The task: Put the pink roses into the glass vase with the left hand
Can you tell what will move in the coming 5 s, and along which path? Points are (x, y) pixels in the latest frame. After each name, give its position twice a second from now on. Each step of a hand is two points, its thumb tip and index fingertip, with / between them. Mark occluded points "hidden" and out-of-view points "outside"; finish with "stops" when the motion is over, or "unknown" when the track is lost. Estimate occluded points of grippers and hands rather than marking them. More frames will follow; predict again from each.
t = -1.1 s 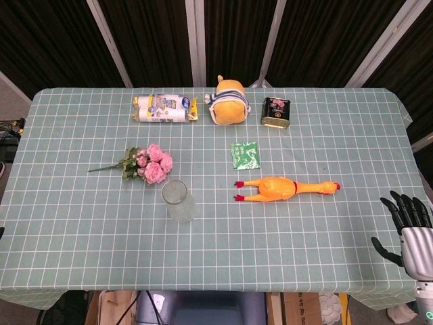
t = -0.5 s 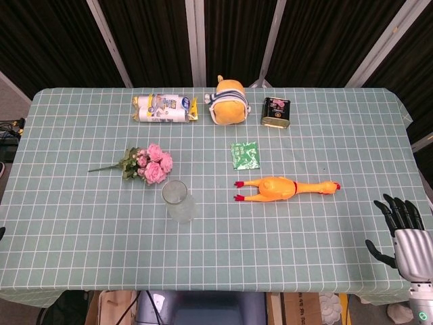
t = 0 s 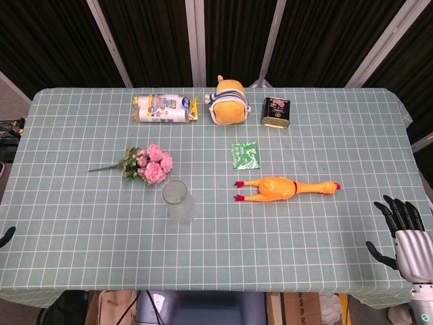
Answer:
pink rose bouquet: (145, 164) (145, 164) (145, 164) (145, 164) (145, 164) (145, 164) (146, 164) (147, 162) (141, 150) (117, 135) (83, 120)
left robot hand: (14, 227)/(0, 180) (41, 209)/(30, 158) (81, 190)/(80, 142) (111, 184)/(114, 140) (129, 181)/(133, 139) (145, 181)/(151, 141) (148, 178)/(155, 144) (148, 172)/(154, 146) (141, 162)/(145, 133) (118, 152)/(121, 124) (87, 144)/(91, 122)

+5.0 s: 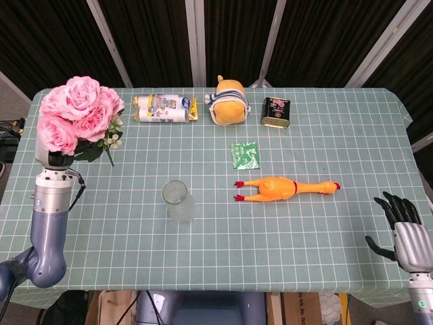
pink rose bouquet: (83, 120) (118, 128) (149, 139) (160, 151) (165, 163) (164, 172) (169, 179) (159, 181) (159, 184) stops
left robot hand: (87, 144)/(91, 122) (120, 152)/(126, 130) (150, 162)/(155, 140) (159, 172)/(166, 150) (163, 182)/(170, 160) (161, 188)/(168, 166) (165, 195)/(173, 168) (160, 200)/(171, 161) (160, 205)/(173, 148) (133, 204)/(130, 147) (77, 215)/(60, 162)
right robot hand: (367, 236)/(375, 198) (371, 236)/(380, 198) (373, 235)/(382, 197) (375, 235)/(385, 197) (376, 234)/(387, 196) (378, 234)/(389, 196) (379, 234)/(391, 196) (378, 234)/(389, 196) (373, 235)/(384, 197) stops

